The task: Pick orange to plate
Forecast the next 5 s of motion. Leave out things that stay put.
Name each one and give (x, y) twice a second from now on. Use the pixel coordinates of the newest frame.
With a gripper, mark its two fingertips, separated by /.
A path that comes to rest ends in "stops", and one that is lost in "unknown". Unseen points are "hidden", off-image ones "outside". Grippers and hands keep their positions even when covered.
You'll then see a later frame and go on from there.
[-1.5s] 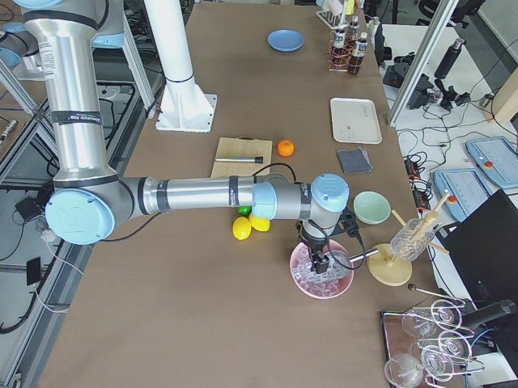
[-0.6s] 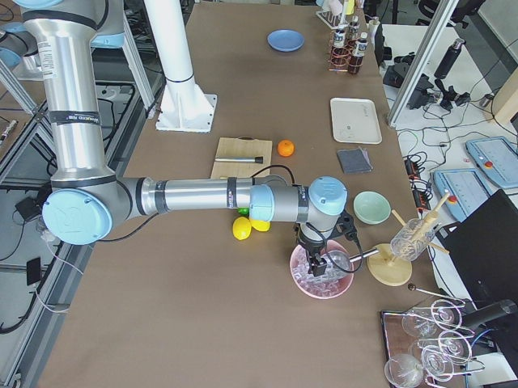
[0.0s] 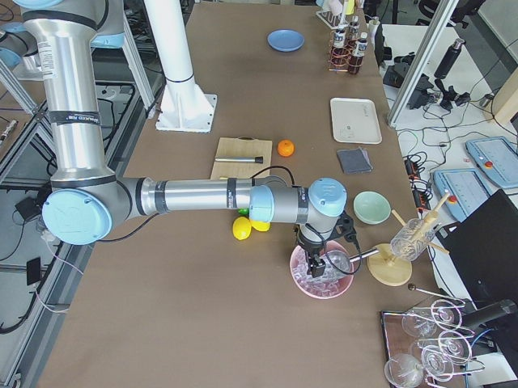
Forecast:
robot's left gripper: outside outside outside outside outside/(297, 0) (297, 11)/(294, 17) (296, 19)/(294, 25) (295, 23)/(292, 29) (293, 28)/(290, 34) (292, 32)/(288, 37) (290, 36)/(288, 38)
robot's right gripper: (299, 245)/(310, 272) (297, 246)/(308, 273) (297, 246)/(307, 273) (296, 246)/(307, 273) (296, 245)/(306, 272) (295, 242)/(306, 269) (294, 240)/(305, 266) (294, 238)/(305, 263) (293, 235)/(304, 260) (292, 233)/(303, 257) (291, 230)/(303, 254)

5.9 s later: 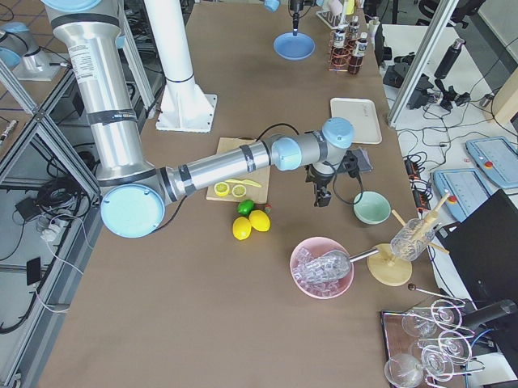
orange: hidden (286, 148) (286, 148) (286, 148) (286, 147) (286, 144) (284, 134) (280, 118) (275, 112) (269, 112) (263, 113)
blue plate: (294, 46) (291, 70) (281, 87) (271, 103) (265, 113) stops
robot's left gripper: (294, 38)/(294, 38) (287, 67)/(287, 67) (271, 92)/(271, 93) (264, 101)/(264, 101) (263, 101)/(263, 101) (263, 101)/(263, 101) (265, 97)/(266, 99) (277, 82)/(278, 86) (279, 79)/(280, 84) (279, 79)/(280, 84) (284, 68)/(286, 72)
robot's right gripper: (308, 183)/(317, 205) (303, 145)/(308, 163) (292, 135)/(296, 151) (286, 135)/(289, 150) (284, 140)/(287, 155) (285, 142)/(287, 156) (289, 128)/(290, 140) (282, 108)/(282, 120) (267, 109)/(268, 120) (263, 108)/(263, 121) (269, 106)/(269, 120)

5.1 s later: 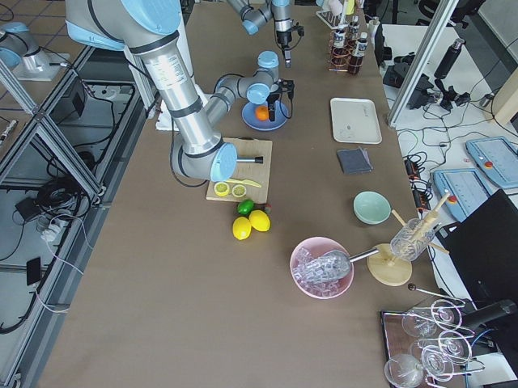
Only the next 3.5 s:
robot's left gripper: (285, 64)/(287, 69) (297, 39)/(296, 44) (300, 6)/(298, 13) outside/(288, 1) stops
robot's right gripper: (272, 106)/(273, 121) (299, 136)/(302, 153) (304, 202)/(312, 224) (290, 248)/(297, 275) (289, 256)/(297, 284) stops

